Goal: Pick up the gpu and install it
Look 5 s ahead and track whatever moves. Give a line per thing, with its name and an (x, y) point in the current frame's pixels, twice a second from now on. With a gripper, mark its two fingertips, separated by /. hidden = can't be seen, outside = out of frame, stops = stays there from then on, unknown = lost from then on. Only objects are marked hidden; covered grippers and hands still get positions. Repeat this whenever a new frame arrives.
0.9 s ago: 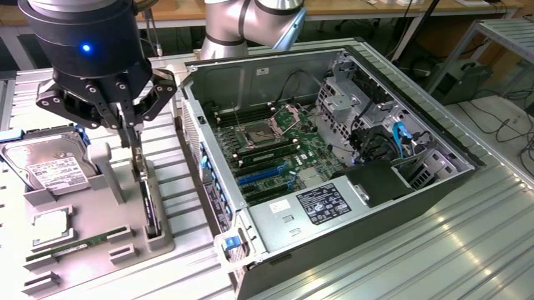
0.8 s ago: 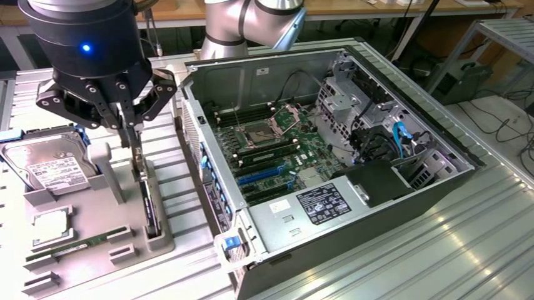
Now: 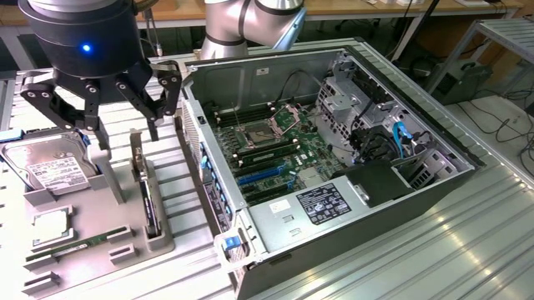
gripper: (151, 138)/(112, 145) (155, 136)/(107, 145) (156, 139)/(108, 149) (156, 140)/(109, 150) (156, 141)/(112, 153) (156, 141)/(113, 152) (156, 145)/(114, 157) (156, 148)/(115, 159) (157, 150)/(116, 161) stops

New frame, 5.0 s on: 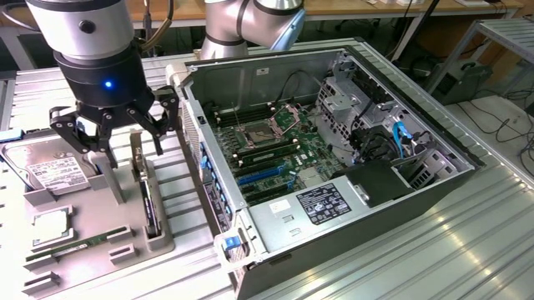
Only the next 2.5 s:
gripper: (158, 153)/(117, 164) (158, 155)/(118, 167) (159, 157)/(119, 168) (159, 159)/(120, 170) (160, 164)/(121, 175) (162, 171)/(123, 182)

